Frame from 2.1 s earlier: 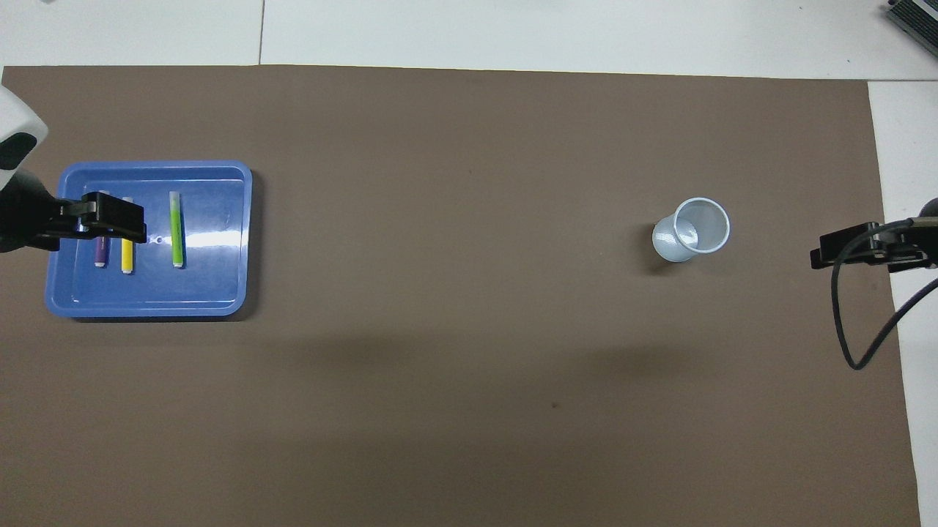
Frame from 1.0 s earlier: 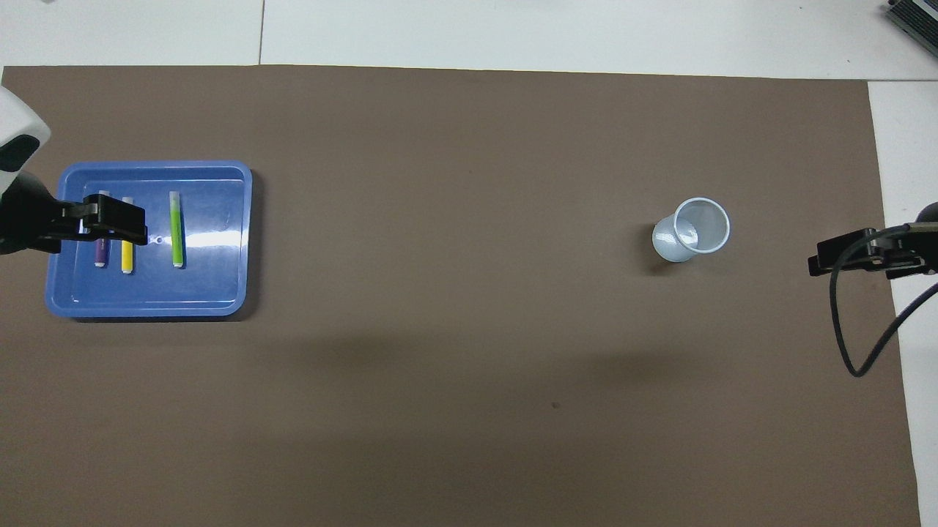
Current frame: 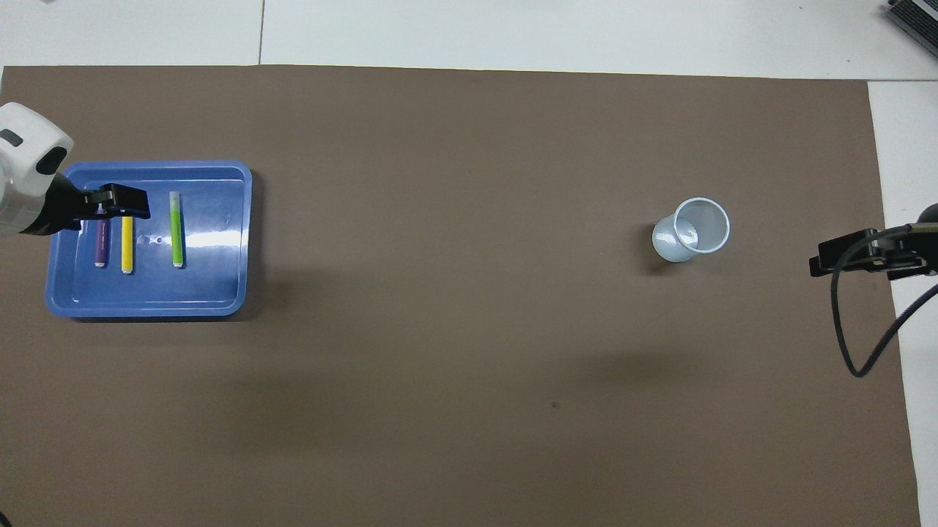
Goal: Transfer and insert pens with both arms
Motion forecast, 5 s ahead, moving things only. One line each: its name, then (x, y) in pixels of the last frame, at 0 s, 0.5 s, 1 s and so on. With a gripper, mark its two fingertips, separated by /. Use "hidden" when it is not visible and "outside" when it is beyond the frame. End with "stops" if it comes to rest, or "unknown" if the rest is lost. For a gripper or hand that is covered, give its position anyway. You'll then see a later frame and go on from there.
green pen: (177, 230) (177, 230) (177, 230) (177, 230) (177, 230) (178, 230) (174, 228) (180, 217) (192, 201) (255, 197) (364, 218)
robot's left gripper: (142, 208)/(77, 219) (171, 193)/(116, 203) (184, 203)/(130, 211) (194, 219)/(143, 226) (194, 224)/(149, 230) (188, 226)/(161, 230) (179, 227)/(169, 229) (162, 207)/(152, 209) (182, 188)/(173, 195) (256, 184)/(250, 195) (368, 212)/(365, 224)
robot's right gripper: (889, 270)/(816, 267) (889, 270)/(816, 267) (889, 270)/(817, 267) (889, 271)/(817, 267) (889, 271)/(817, 267) (883, 282)/(811, 278) (882, 287)/(810, 284) (891, 289)/(819, 284) (887, 293)/(815, 288) (866, 299)/(798, 300) (769, 300)/(714, 299)

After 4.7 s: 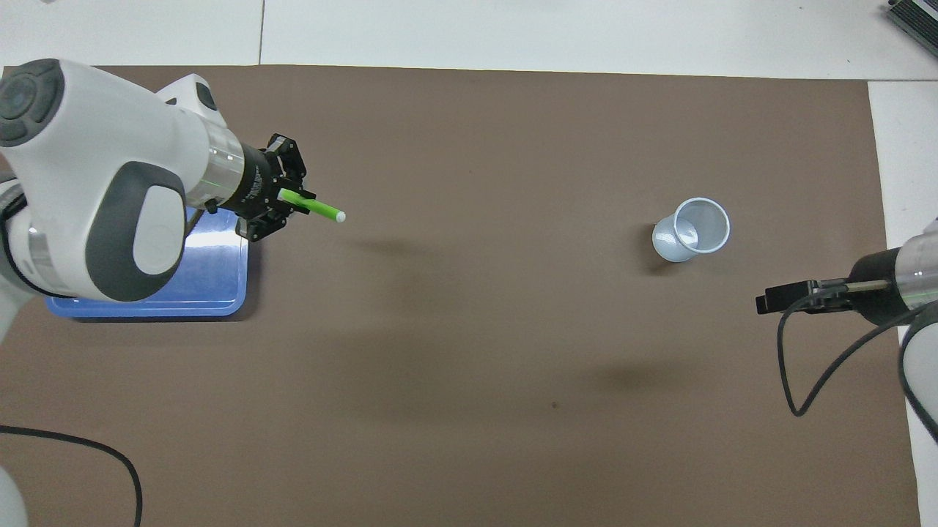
green pen: (305, 202) (407, 229) (519, 269) (597, 282) (617, 278) (620, 273) (621, 270) (628, 265) (665, 255) (719, 229) (724, 215)
robot's left gripper: (308, 194)/(303, 205) (400, 219)/(399, 232) (523, 264)/(524, 277) (592, 275)/(595, 288) (608, 269)/(611, 282) (608, 263)/(612, 276) (608, 262)/(612, 275) (608, 256)/(614, 276) (591, 232)/(612, 302) (529, 195)/(540, 264) (412, 156)/(411, 225)
robot's right gripper: (823, 303)/(762, 304) (740, 293)/(693, 284) (682, 268)/(640, 257) (680, 257)/(638, 257) (664, 257)/(631, 259) (652, 259)/(632, 260) (641, 260)/(631, 261) (646, 256)/(637, 258) (687, 240)/(676, 242) (747, 214)/(735, 218) (749, 198)/(738, 202)

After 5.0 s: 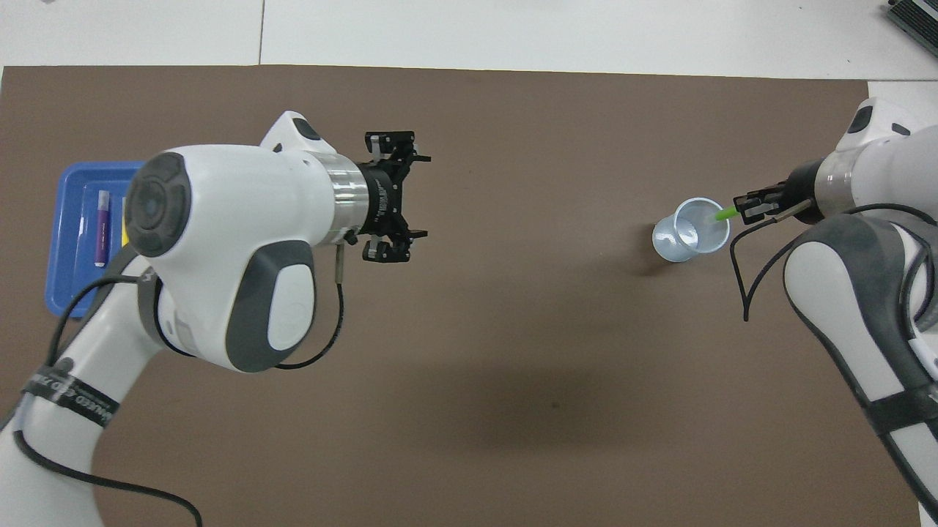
green pen: (724, 215) (714, 215) (703, 214) stops
robot's left gripper: (418, 157)/(417, 225) (333, 146)/(326, 213) (257, 148)/(238, 211) (210, 169)/(171, 218) (148, 192)/(91, 219) (119, 203)/(56, 218) (113, 201)/(51, 220) (117, 196)/(57, 213) (141, 205)/(85, 210) (140, 205)/(86, 211) (154, 210)/(101, 214)
robot's right gripper: (750, 198)/(739, 202) (736, 193)/(725, 197) (748, 185)/(704, 202) (855, 202)/(793, 221) (882, 233)/(814, 249) (877, 245)/(810, 260) (883, 253)/(814, 268) (883, 261)/(815, 277) (879, 263)/(811, 280) stops

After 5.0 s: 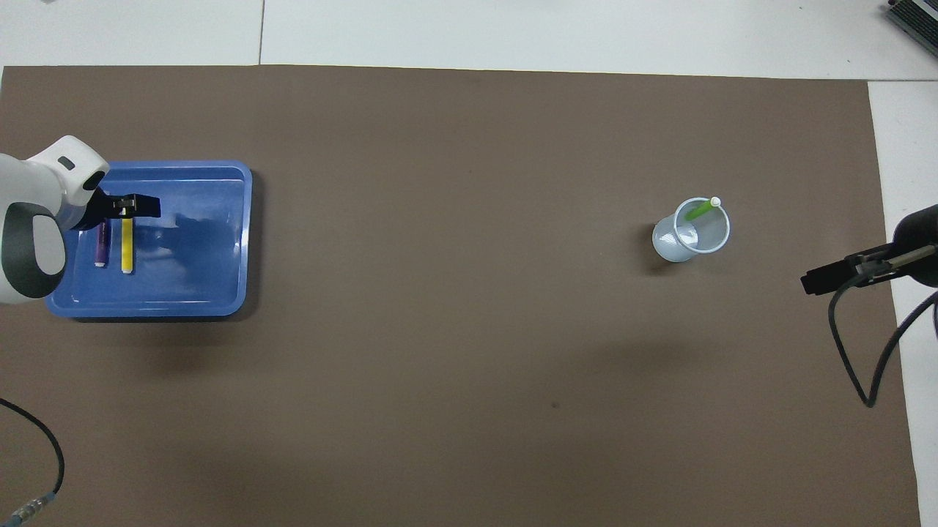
yellow pen: (127, 236) (130, 235) (132, 235) (136, 234) (141, 233) (140, 218) (173, 204) (271, 209) (393, 212) (495, 210) (565, 212)
robot's left gripper: (153, 209)/(101, 214) (159, 221)/(110, 226) (156, 222)/(120, 226) (151, 222)/(128, 224) (146, 222)/(137, 223) (132, 210)/(123, 212) (170, 190)/(162, 196) (268, 194)/(262, 203) (385, 208)/(382, 218) (482, 197)/(482, 209) (554, 202)/(556, 214)
robot's right gripper: (876, 265)/(809, 283) (877, 265)/(809, 284) (876, 266)/(809, 284) (875, 266)/(808, 285) (874, 267)/(806, 285) (871, 270)/(804, 289) (879, 274)/(815, 296) (876, 281)/(814, 305) (801, 274)/(755, 290) (725, 249)/(692, 254) (663, 219)/(628, 221)

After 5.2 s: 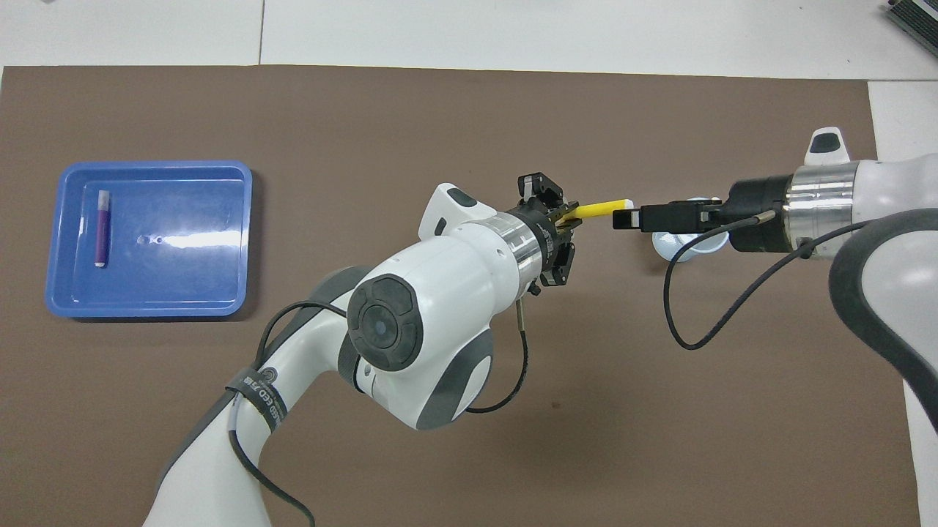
yellow pen: (591, 211) (598, 214) (601, 216) (603, 217) (604, 217) (607, 215) (635, 215) (685, 214) (710, 214) (706, 215) (702, 224)
robot's left gripper: (572, 203)/(574, 215) (580, 205)/(583, 217) (584, 209)/(586, 221) (583, 210)/(586, 222) (583, 208)/(586, 220) (581, 198)/(586, 222) (553, 172)/(567, 230) (498, 155)/(501, 224) (404, 155)/(385, 217) (317, 166)/(281, 217) (252, 164)/(208, 208)
robot's right gripper: (652, 218)/(616, 220) (642, 213)/(613, 214) (626, 211)/(602, 211) (619, 211)/(605, 211) (616, 210)/(608, 210) (623, 206)/(615, 206) (649, 204)/(640, 205) (725, 201)/(714, 205) (729, 202)/(719, 205) (725, 204)/(715, 207) (741, 198)/(699, 210)

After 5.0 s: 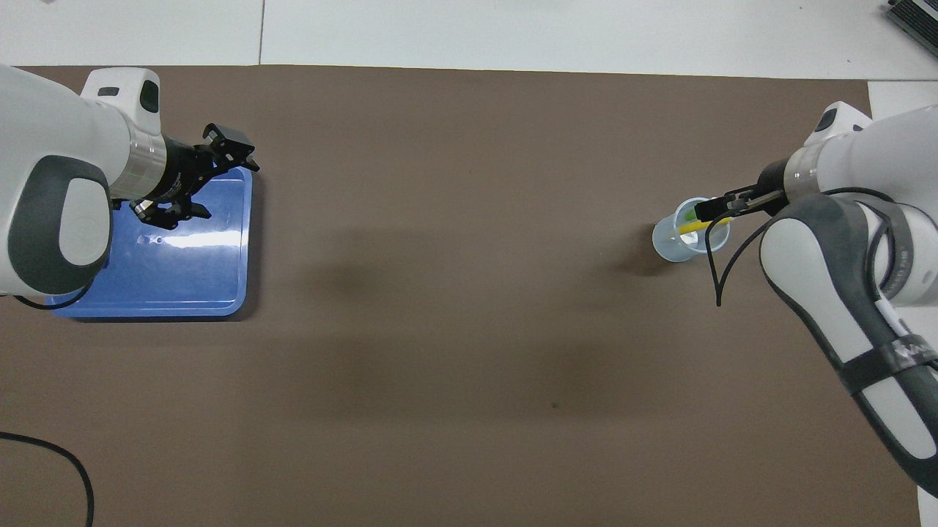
purple pen: hidden hidden (103, 228) (103, 228) (103, 228) (103, 228) (103, 228) (108, 229) (103, 228) (94, 194) (127, 181)
robot's left gripper: (250, 164)/(207, 208) (212, 161)/(167, 204) (140, 169)/(83, 194) (121, 193)/(60, 198) (123, 205)/(68, 208) (128, 216)/(74, 219) (129, 219)/(85, 222) (117, 220)/(100, 221) (104, 221)/(93, 222) (91, 183)/(82, 187) (158, 162)/(151, 170)
robot's right gripper: (747, 197)/(701, 210) (859, 213)/(796, 226) (875, 248)/(806, 258) (847, 260)/(778, 266) (846, 262)/(776, 267) (831, 259)/(761, 263) (830, 264)/(760, 268) (834, 263)/(764, 268) (834, 264)/(764, 268) (833, 266)/(763, 271) (836, 278)/(766, 282)

